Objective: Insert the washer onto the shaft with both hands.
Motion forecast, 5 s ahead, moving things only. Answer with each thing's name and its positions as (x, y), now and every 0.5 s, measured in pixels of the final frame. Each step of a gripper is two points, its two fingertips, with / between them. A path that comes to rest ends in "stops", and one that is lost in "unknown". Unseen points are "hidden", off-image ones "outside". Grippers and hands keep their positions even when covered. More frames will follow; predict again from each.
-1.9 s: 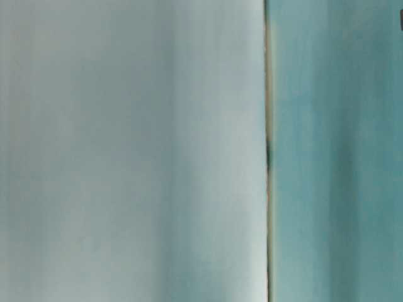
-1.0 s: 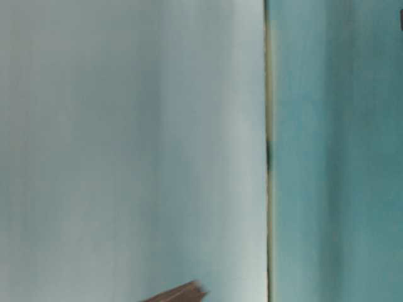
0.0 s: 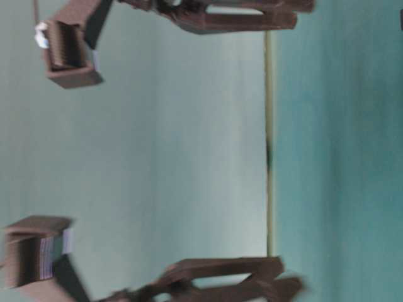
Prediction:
left gripper: (281, 264)/(303, 284) (326, 256)/(366, 286) (354, 247)/(380, 274) (383, 239)/(395, 262) (400, 233)/(402, 254) (402, 232)/(402, 251) (402, 231)/(402, 249) (402, 231)/(402, 248) (402, 231)/(402, 240) stops
right gripper: (295, 21)/(314, 4) (328, 38)/(369, 11) (355, 34)/(382, 7) (382, 30)/(395, 2) (399, 27)/(402, 1) (400, 28)/(402, 2) (401, 28)/(402, 4) (401, 28)/(402, 5) (402, 28)/(402, 6) (402, 28)/(402, 12) (402, 28)/(402, 18)

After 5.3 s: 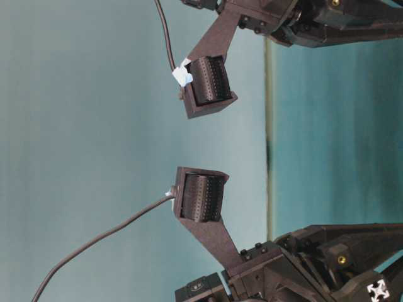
threaded metal shaft: hidden hidden hidden hidden (352, 75) (332, 65) (317, 73) (336, 76) (342, 78) (340, 79) (338, 80)
silver ring washer: hidden hidden hidden hidden (318, 232) (290, 208) (286, 187) (287, 168) (293, 150) (303, 132) (311, 118)
left gripper: (402, 233)/(402, 237) (402, 233)/(402, 237) (402, 233)/(402, 237) (355, 232)/(364, 237) (311, 226)/(327, 231) (281, 204)/(297, 206) (277, 185)/(293, 185) (281, 165)/(292, 165) (289, 146)/(298, 145) (301, 127)/(308, 125) (310, 112)/(317, 110)
right gripper: (402, 28)/(402, 22) (402, 28)/(402, 22) (402, 28)/(402, 22) (382, 51)/(388, 47) (361, 65)/(372, 63) (342, 57)/(353, 55) (327, 66)/(338, 64) (347, 68)/(358, 66) (353, 71)/(364, 69) (349, 74)/(360, 72) (347, 76)/(358, 74)

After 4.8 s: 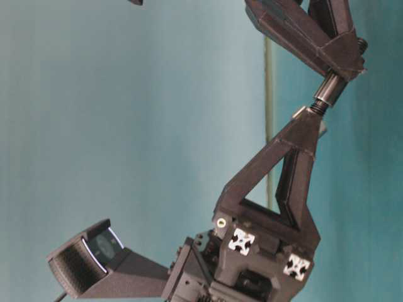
threaded metal shaft: (338, 80) (339, 80) (340, 78) (339, 81) (340, 84) (345, 82) (349, 81) (351, 83) stops
silver ring washer: (309, 122) (316, 113) (326, 106) (333, 102) (338, 94) (344, 87) (348, 86) (349, 88) (349, 90) stops
left gripper: (307, 116)/(314, 114) (314, 107)/(321, 105) (325, 100)/(332, 97) (333, 95)/(340, 93) (337, 86)/(345, 83) (343, 79)/(351, 75) (345, 75)/(358, 73) (322, 91)/(332, 91) (306, 123)/(314, 124) (273, 229)/(290, 242) (272, 244)/(291, 260)
right gripper: (347, 76)/(358, 74) (348, 76)/(359, 74) (350, 75)/(362, 73) (349, 77)/(361, 75) (350, 78)/(362, 77) (357, 76)/(369, 74) (361, 74)/(372, 72) stops

